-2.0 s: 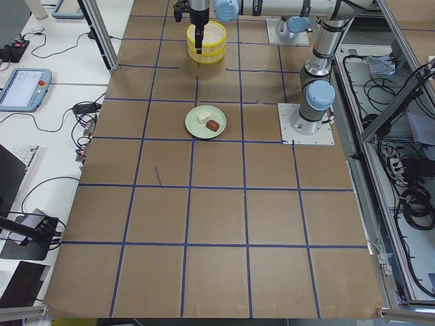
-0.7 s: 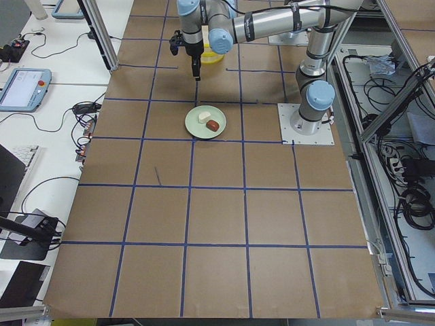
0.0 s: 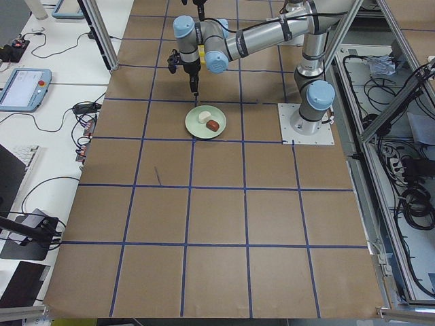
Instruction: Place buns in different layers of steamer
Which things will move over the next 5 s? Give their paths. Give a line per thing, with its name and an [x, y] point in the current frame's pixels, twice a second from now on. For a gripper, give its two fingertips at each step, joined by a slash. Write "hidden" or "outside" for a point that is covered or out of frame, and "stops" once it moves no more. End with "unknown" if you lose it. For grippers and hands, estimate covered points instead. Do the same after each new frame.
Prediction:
white bun: [204, 117] [204, 117] [204, 117] [204, 117] [204, 117] [204, 117] [203, 116] [196, 107] [196, 80] [197, 50] [203, 50]
yellow steamer layer: [207, 37] [207, 37] [207, 37] [203, 28] [201, 17] [203, 9] [204, 7] [206, 7] stops
robot's left gripper: [197, 95]/[197, 82] [197, 96]/[197, 82] [197, 96]/[197, 82] [196, 97]/[197, 84] [197, 111]/[198, 99] [201, 122]/[201, 111] [201, 119]/[201, 115] [192, 106]/[192, 105] [190, 69]/[190, 68] [197, 50]/[197, 48] [201, 53]/[199, 44]
robot's right gripper: [204, 27]/[204, 18] [204, 28]/[204, 23] [204, 26]/[204, 26] [203, 21]/[203, 20] [202, 5]/[202, 4] outside outside outside stops

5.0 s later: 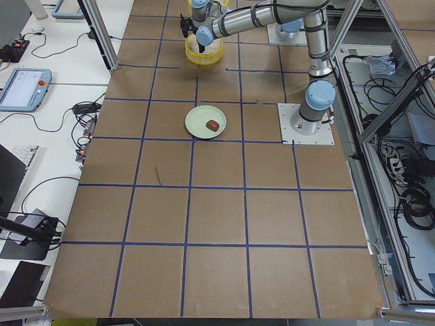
brown bun: [213, 126] [213, 126] [213, 126] [213, 126] [212, 124] [211, 121] [205, 103] [206, 80] [208, 66] [210, 57] [210, 57]
yellow steamer layer: [208, 7] [208, 9] [207, 17] [205, 30] [205, 34] [205, 35] stops
robot's left gripper: [202, 53]/[199, 44] [193, 70]/[190, 59] [193, 104]/[195, 92] [206, 124]/[209, 114] [209, 127]/[211, 118] [208, 122]/[209, 120] [202, 105]/[202, 104] [203, 77]/[204, 76] [206, 59]/[206, 58] stops
robot's right gripper: outside outside [207, 5]/[207, 4] [206, 19]/[206, 18] [206, 22]/[206, 22] [206, 24]/[206, 23] stops

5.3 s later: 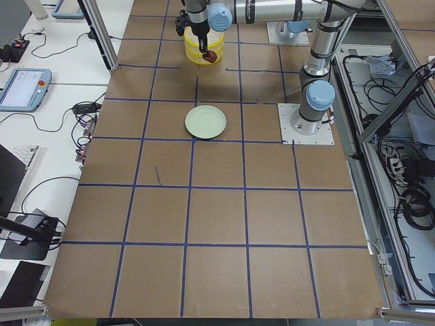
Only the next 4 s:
brown bun: [210, 56] [204, 41] [202, 32] [202, 34] [201, 39] stops
robot's left gripper: [206, 57]/[206, 56] [203, 44]/[202, 42] [198, 31]/[198, 30] [202, 36]/[201, 33] [201, 39]/[197, 28] [199, 44]/[197, 33] [207, 52]/[209, 39] [213, 55]/[216, 42] [210, 54]/[212, 41]
robot's right gripper: [204, 28]/[204, 22] [200, 14]/[201, 5] outside outside stops

